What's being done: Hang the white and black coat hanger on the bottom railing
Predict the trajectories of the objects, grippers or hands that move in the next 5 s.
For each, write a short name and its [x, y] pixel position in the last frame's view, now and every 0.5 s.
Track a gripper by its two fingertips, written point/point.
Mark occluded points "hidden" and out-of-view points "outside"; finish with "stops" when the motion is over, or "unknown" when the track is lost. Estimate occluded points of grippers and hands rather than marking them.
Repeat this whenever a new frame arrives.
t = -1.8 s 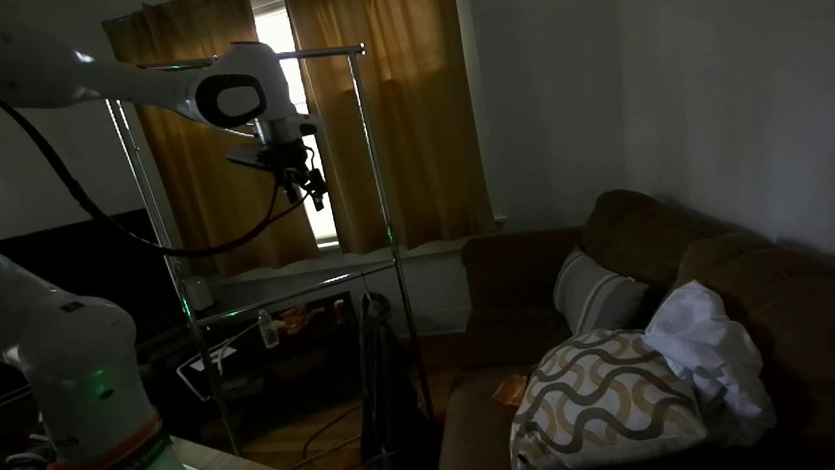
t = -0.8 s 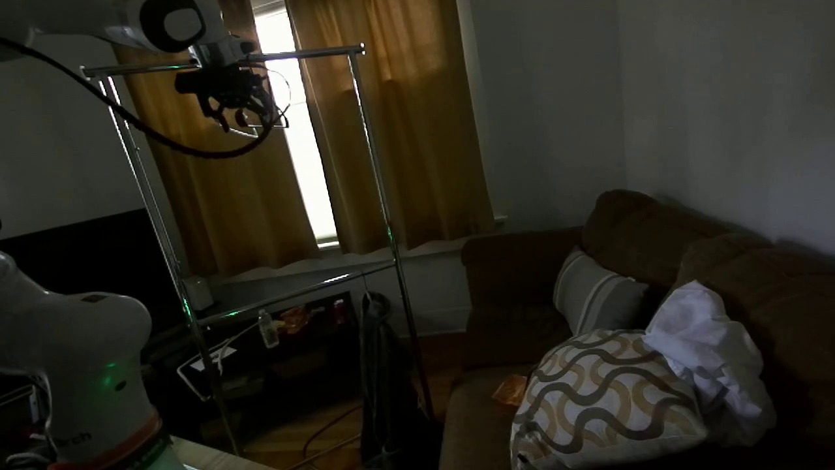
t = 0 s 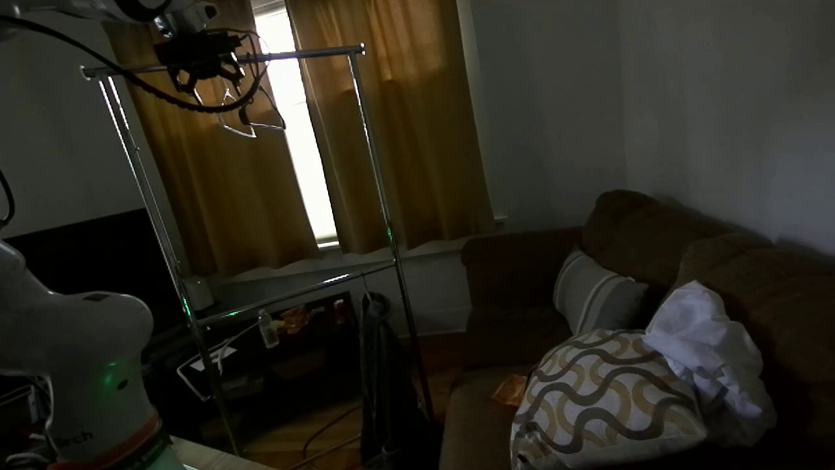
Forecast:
gripper: [240, 95]/[205, 104] [228, 85]/[193, 94] [236, 88]/[204, 97] [243, 99]/[212, 106] [243, 98]/[212, 105] [243, 98]/[212, 105] [243, 98]/[212, 105] [241, 100]/[211, 107] [245, 95]/[219, 102] [235, 93]/[225, 95] [229, 93]/[226, 94]

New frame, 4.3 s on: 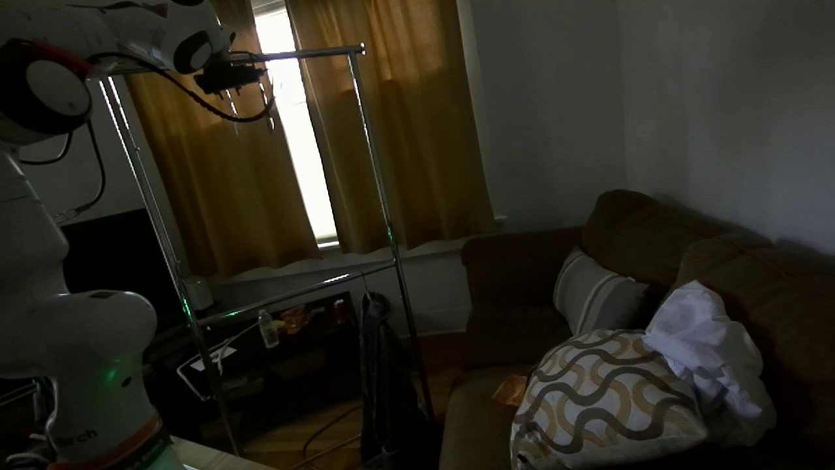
white coat hanger: [232, 103] [225, 100] [218, 97] [211, 95] [200, 103] [192, 114] [211, 152] [228, 187] [232, 198] [234, 206] [239, 230]
gripper: [239, 93]/[224, 98] [229, 93]/[227, 94] [223, 87]/[220, 88] [203, 68]/[200, 69] [197, 75]/[194, 75] [199, 102]/[196, 103] [217, 146]/[214, 147] [235, 180]/[232, 181] [239, 189]/[237, 190] [241, 195]/[238, 196] [245, 217]/[242, 218]

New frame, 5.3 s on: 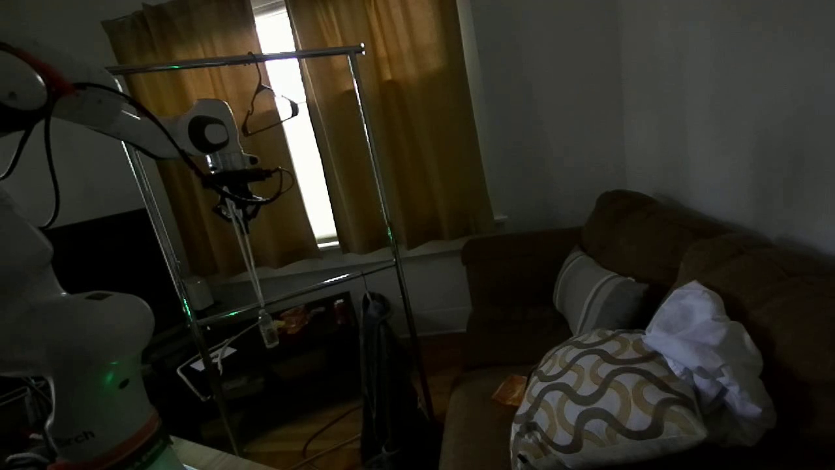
white coat hanger: [244, 247] [252, 268] [259, 287] [265, 301] [271, 316] [274, 324] [274, 328] [275, 333] [276, 336] [276, 339] [284, 336]
gripper: [249, 233]/[246, 234] [254, 260]/[251, 261] [268, 278]/[265, 279] [276, 294]/[274, 295] [276, 306]/[273, 307] [279, 311]/[276, 312] [279, 317]/[277, 318] [280, 321]/[278, 322] [286, 321]/[273, 324] [289, 317]/[261, 322] [278, 294]/[248, 297]

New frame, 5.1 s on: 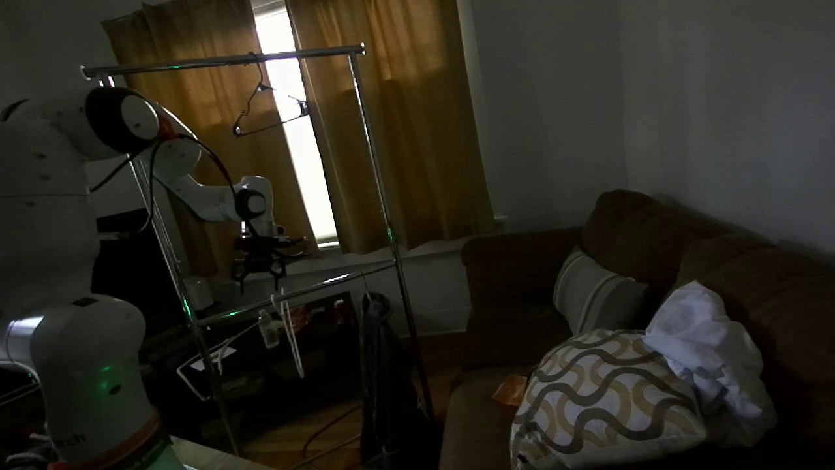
gripper: [276, 289]/[245, 292] [268, 249]/[235, 253] [263, 211]/[229, 219] [262, 207]/[228, 216] [273, 178]/[239, 189] [276, 112]/[243, 131] [289, 81]/[263, 103] [289, 84]/[262, 98] stops

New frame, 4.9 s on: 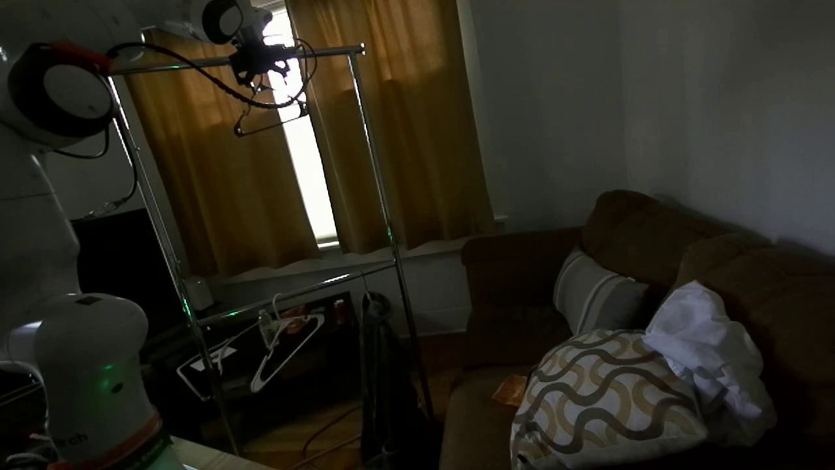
black coat hanger: [269, 103] [269, 103] [269, 103] [269, 103] [268, 102] [267, 101] [265, 100] [260, 92] [255, 90] [250, 97] [246, 104]
gripper: [286, 85]/[258, 93] [289, 91]/[262, 99] [284, 87]/[255, 91] [282, 88]/[253, 88] [272, 98]/[254, 96] [270, 93]/[250, 92] [263, 93]/[256, 93] [255, 85]/[253, 85] [242, 67]/[239, 67] [234, 59]/[232, 59] [243, 89]/[240, 89]

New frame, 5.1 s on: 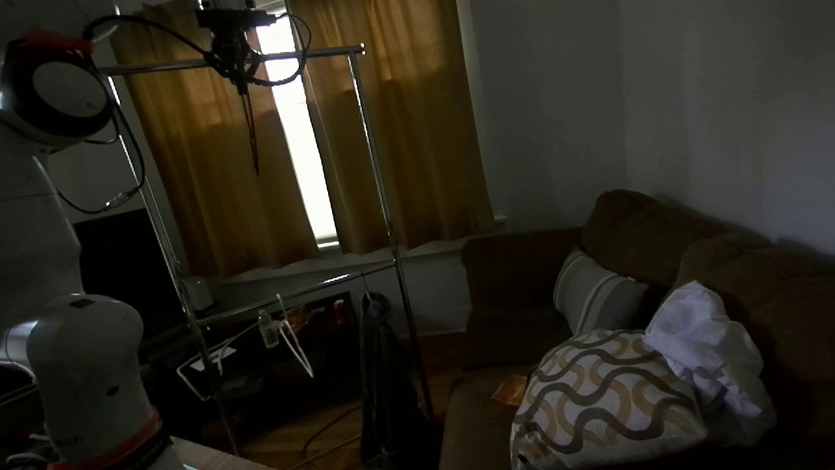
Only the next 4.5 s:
black coat hanger: [245, 104] [266, 125] [266, 129] [276, 156] [284, 184] [291, 211] [294, 219] [302, 240] [314, 276] [317, 300]
gripper: [246, 94]/[244, 94] [266, 115]/[263, 116] [264, 115]/[262, 116] [276, 143]/[274, 144] [289, 170]/[287, 171] [290, 204]/[288, 204] [291, 206]/[288, 206] [306, 230]/[303, 231] [316, 259]/[314, 260] [309, 281]/[307, 281]

